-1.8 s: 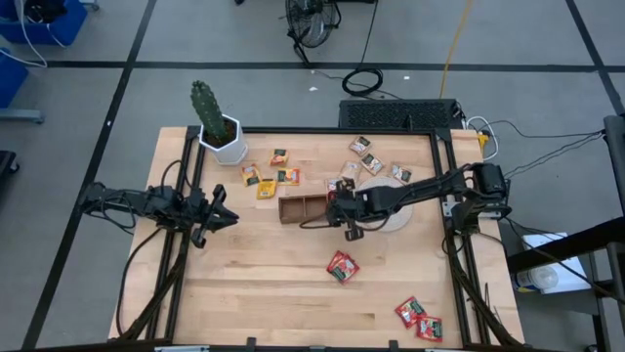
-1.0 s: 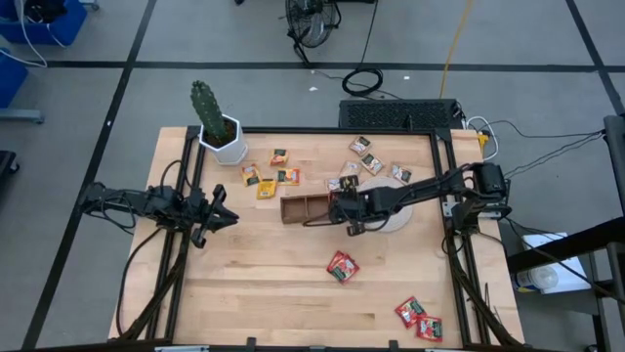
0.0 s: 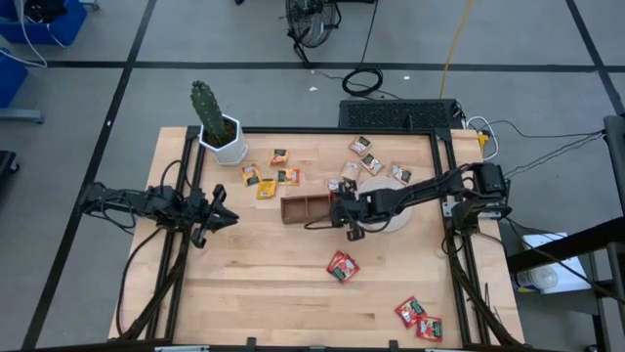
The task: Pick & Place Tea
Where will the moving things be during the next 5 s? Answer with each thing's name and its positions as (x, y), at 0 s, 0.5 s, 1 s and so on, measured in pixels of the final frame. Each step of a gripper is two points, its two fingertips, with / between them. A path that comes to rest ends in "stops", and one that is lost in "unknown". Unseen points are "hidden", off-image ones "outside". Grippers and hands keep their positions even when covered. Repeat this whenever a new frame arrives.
red tea bag: (410, 312) (410, 312) (410, 312) (410, 312) (410, 312) (409, 312) (401, 312) (353, 270) stops
red tea bag: (429, 329) (429, 329) (429, 329) (429, 329) (429, 329) (426, 328) (414, 326) (371, 266) stops
robot's right gripper: (339, 209)/(339, 209) (342, 205)/(342, 205) (338, 200)/(338, 200) (341, 218)/(341, 218) (392, 311)/(392, 302) (434, 333)/(434, 333) (409, 317)/(409, 317) (370, 272)/(370, 272) (349, 272)/(349, 268) (341, 268)/(338, 251) (343, 267)/(335, 253)

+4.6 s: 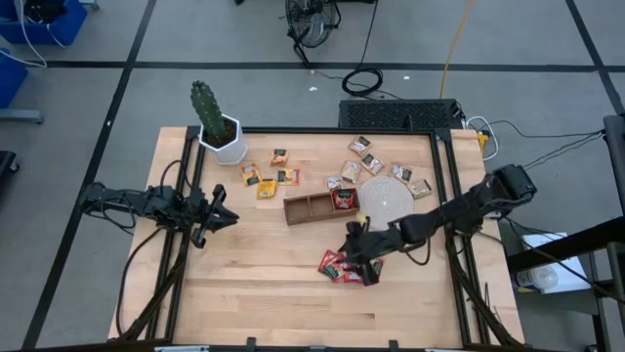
red tea bag: (336, 268) (336, 268) (336, 268) (336, 265) (339, 231) (341, 196) (339, 196) (338, 198) (334, 208) stops
robot's right gripper: (341, 269)/(337, 253) (341, 270)/(333, 256) (341, 271)/(335, 260) (340, 265)/(339, 263) (340, 218)/(340, 217) (343, 199)/(344, 197) (341, 200)/(343, 197) (339, 202)/(342, 199) (337, 205)/(343, 196) (334, 210)/(339, 200) (331, 234)/(330, 222)

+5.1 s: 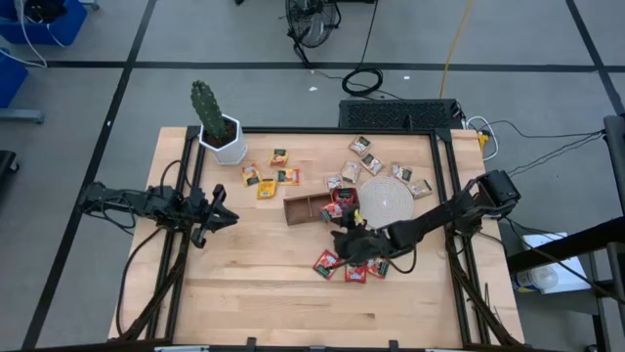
red tea bag: (332, 212) (332, 212) (332, 212) (334, 212) (338, 207) (343, 199) stops
robot's right gripper: (329, 231)/(329, 220) (329, 231)/(326, 221) (324, 224)/(323, 217) (325, 219)/(325, 219) (328, 217)/(328, 217) (345, 201)/(345, 201) (343, 196)/(343, 196) (342, 192)/(342, 192) (341, 192)/(342, 191) (339, 192)/(343, 182) (337, 204)/(337, 204)

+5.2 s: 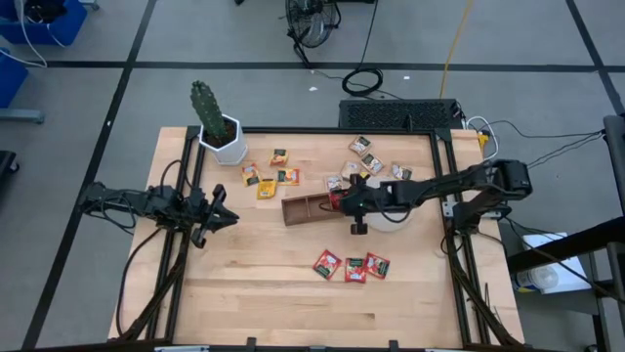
robot's right gripper: (340, 206)/(340, 206) (340, 209)/(340, 209) (338, 196)/(338, 196) (339, 207)/(339, 207) (341, 209)/(341, 209) (333, 203)/(333, 203) (327, 202)/(327, 202) (327, 195)/(327, 195) (344, 267)/(343, 265) (372, 288)/(366, 268) (377, 291)/(376, 276)

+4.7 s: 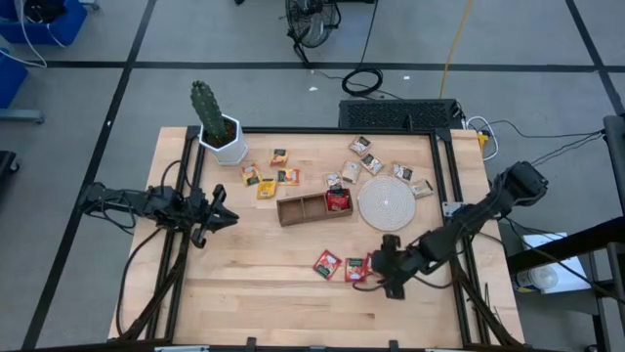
red tea bag: (377, 265) (381, 265) (385, 262) (389, 254) (392, 247) (393, 242) (375, 245) (375, 245) (375, 245) (382, 253) (389, 260)
robot's right gripper: (377, 284)/(376, 265) (383, 290)/(383, 278) (396, 268)/(397, 261) (407, 233)/(408, 229) (414, 230)/(415, 227) (413, 250)/(419, 243) (397, 245)/(402, 242) (380, 243)/(381, 237) (366, 248)/(368, 239) (353, 260)/(356, 250) (361, 251)/(365, 243)

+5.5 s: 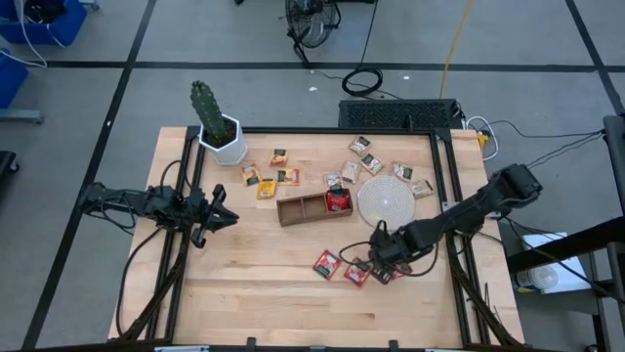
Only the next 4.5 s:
red tea bag: (395, 267) hidden hidden (397, 245) (393, 245) (388, 247) (388, 248) hidden (383, 250) (382, 250)
robot's right gripper: (383, 266)/(388, 258) (385, 283)/(390, 276) (408, 286)/(414, 279) (411, 249)/(418, 242) (397, 236)/(404, 230) (399, 237)/(405, 230) (397, 252)/(402, 244) (387, 256)/(392, 249) (397, 250)/(399, 247) (377, 245)/(377, 245)

